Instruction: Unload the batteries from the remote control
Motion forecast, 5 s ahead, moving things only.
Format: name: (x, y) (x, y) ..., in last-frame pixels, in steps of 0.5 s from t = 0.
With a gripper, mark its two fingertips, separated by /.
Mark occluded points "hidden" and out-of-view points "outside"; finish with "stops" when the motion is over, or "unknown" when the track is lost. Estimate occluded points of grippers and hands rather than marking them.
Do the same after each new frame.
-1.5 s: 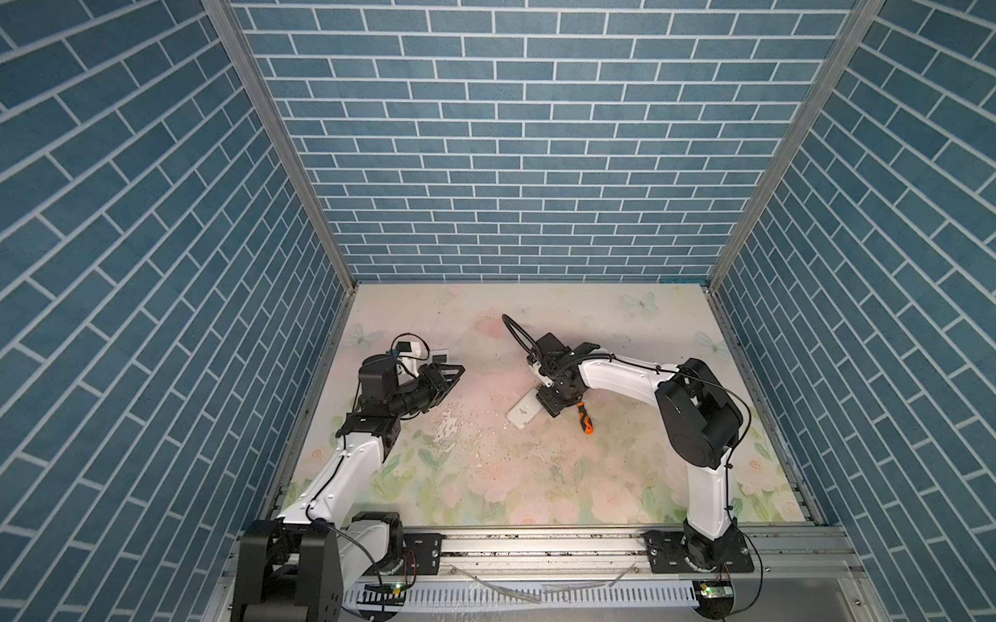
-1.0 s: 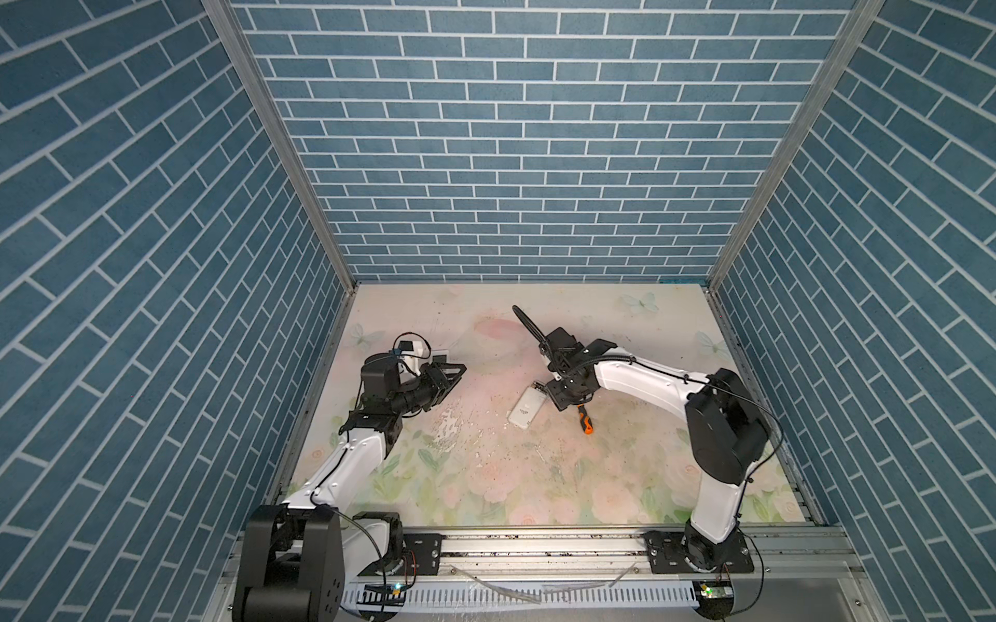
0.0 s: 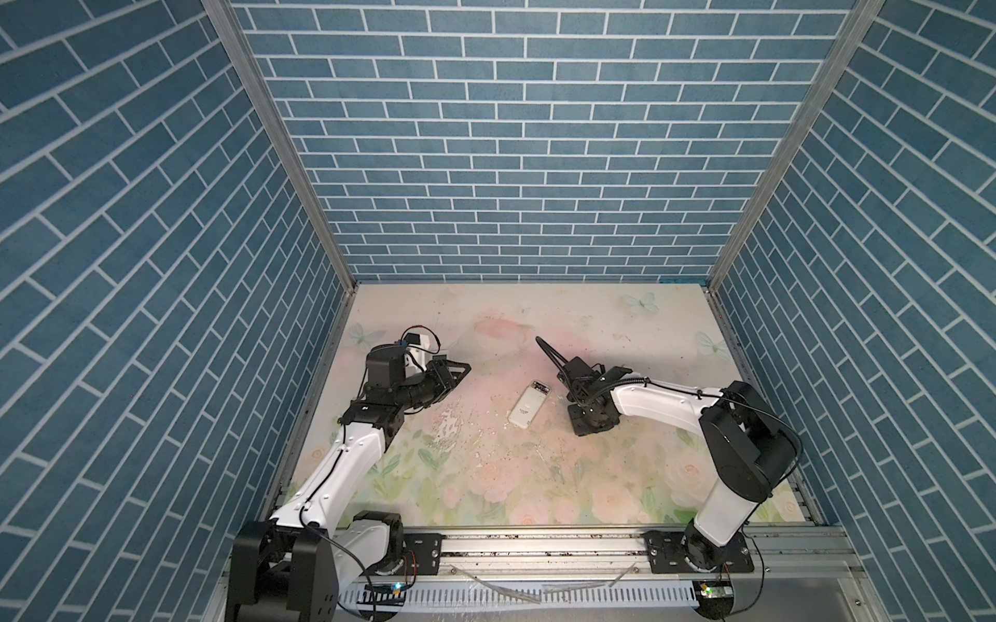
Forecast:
orange and black screwdriver: hidden hidden (568, 397) (554, 393) (541, 393) (537, 389) (538, 387) (530, 371) (517, 348) stops
robot's left gripper: (463, 374)/(470, 367) (467, 376)/(475, 368) (488, 381)/(497, 374) (519, 384)/(529, 378) (531, 385)/(541, 379) (537, 373)/(545, 369) (540, 371)/(543, 369) (537, 359)/(540, 357) (511, 329)/(512, 327) stops
robot's right gripper: (580, 427)/(594, 424) (582, 426)/(591, 424) (572, 424)/(581, 421) (550, 412)/(558, 410) (537, 405)/(544, 403) (533, 400)/(541, 398) (532, 398)/(540, 396) (527, 393)/(546, 389) (526, 362)/(546, 359) (515, 355)/(535, 352) (508, 351)/(523, 349)

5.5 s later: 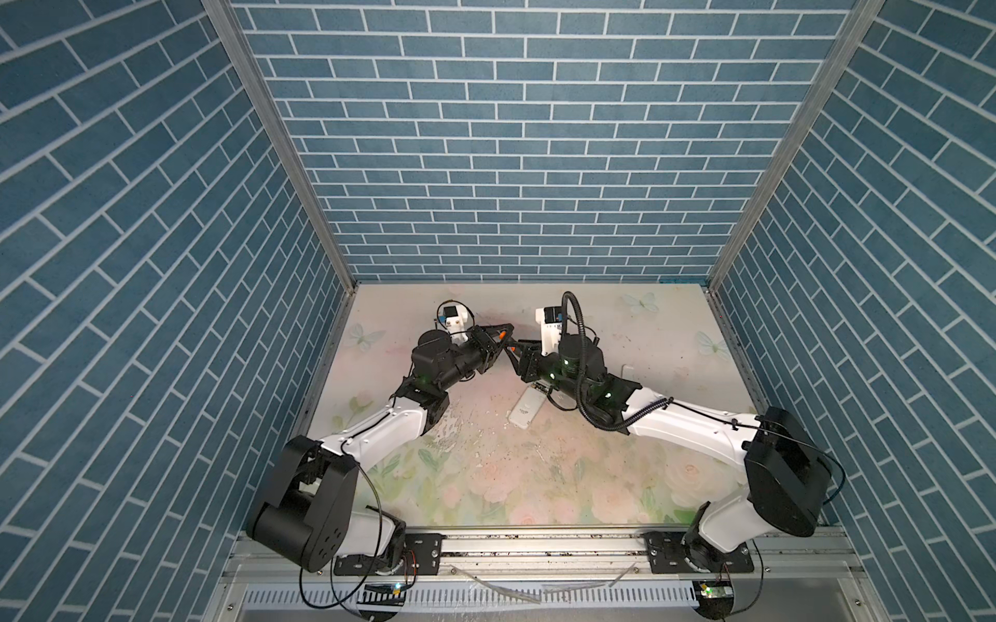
orange and black screwdriver: (514, 345) (514, 345) (528, 340) (549, 346) (559, 360) (559, 371) (550, 362) (537, 357) stops
robot's left gripper: (511, 330)/(512, 326) (511, 329)/(512, 326) (497, 333)/(502, 322) (476, 356)/(491, 347) (479, 383)/(502, 381) (493, 383)/(517, 382) (522, 363)/(535, 353) (528, 355)/(536, 346) (529, 347)/(535, 341) stops
robot's right gripper: (505, 344)/(518, 342) (505, 344)/(511, 343) (520, 346)/(527, 346) (551, 353)/(557, 354) (558, 364)/(564, 367) (559, 374)/(564, 377) (546, 363)/(550, 366) (531, 356)/(534, 359) stops

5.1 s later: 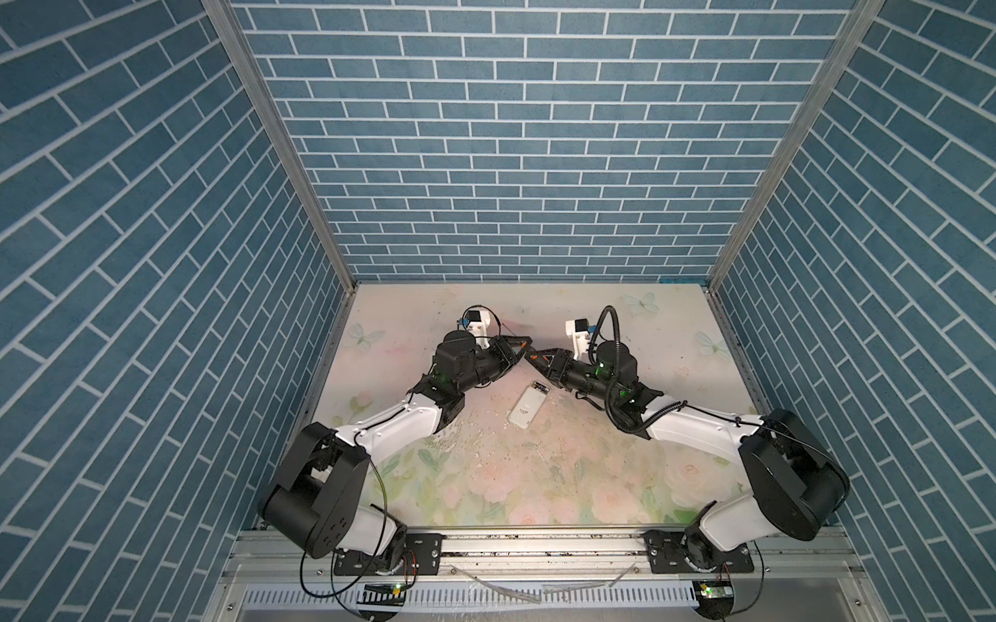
orange and black screwdriver: (532, 353) (528, 351) (526, 350) (527, 350) (530, 351) (532, 352) (535, 353) (554, 365) (573, 378) (586, 388) (591, 394)
robot's left gripper: (527, 343)/(530, 339) (520, 339)/(523, 336) (518, 340)/(522, 336) (519, 339)/(522, 335) (520, 338)/(523, 333) (520, 336)/(523, 332) (510, 340)/(516, 330) (488, 365)/(506, 356) (499, 392)/(529, 398) (511, 399)/(539, 414) (515, 404)/(536, 418)
robot's right gripper: (526, 356)/(530, 360) (520, 369)/(532, 371) (523, 368)/(538, 365) (516, 353)/(528, 350) (517, 348)/(523, 346) (518, 345)/(524, 344) (530, 356)/(536, 355) (565, 370)/(570, 371) (572, 385)/(578, 387) (582, 391)/(587, 393) (586, 394)/(591, 397)

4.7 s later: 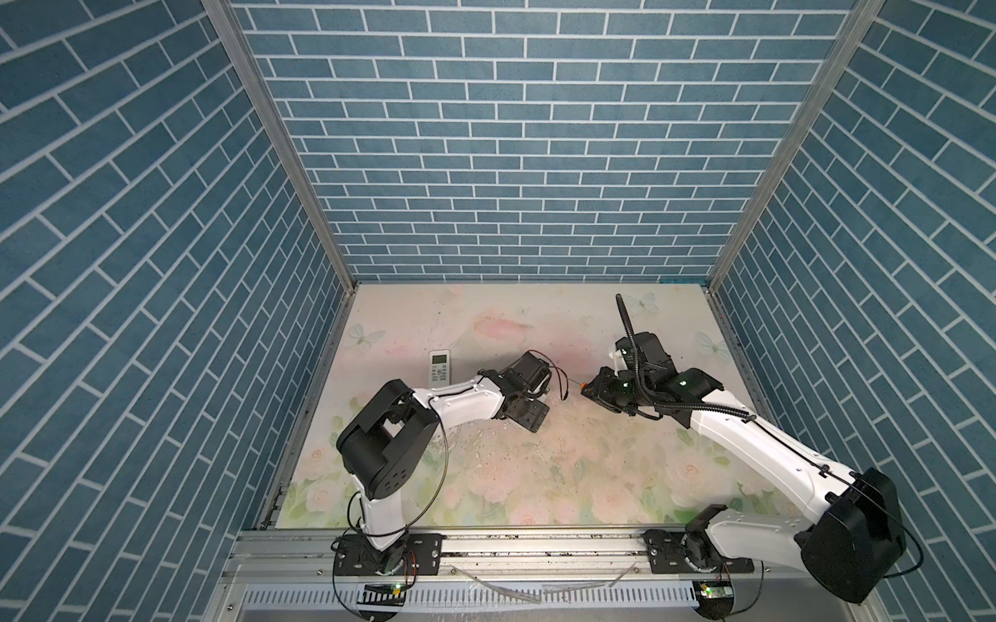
orange and black screwdriver: (590, 392) (593, 395) (595, 401) (590, 412) (583, 413) stops
robot's left gripper: (514, 402)/(539, 418) (518, 406)/(534, 417) (524, 418)/(540, 431) stops
robot's right gripper: (584, 391)/(589, 394) (587, 395)/(592, 398) (589, 401)/(594, 404) (584, 414)/(589, 417) (575, 414)/(579, 418) stops

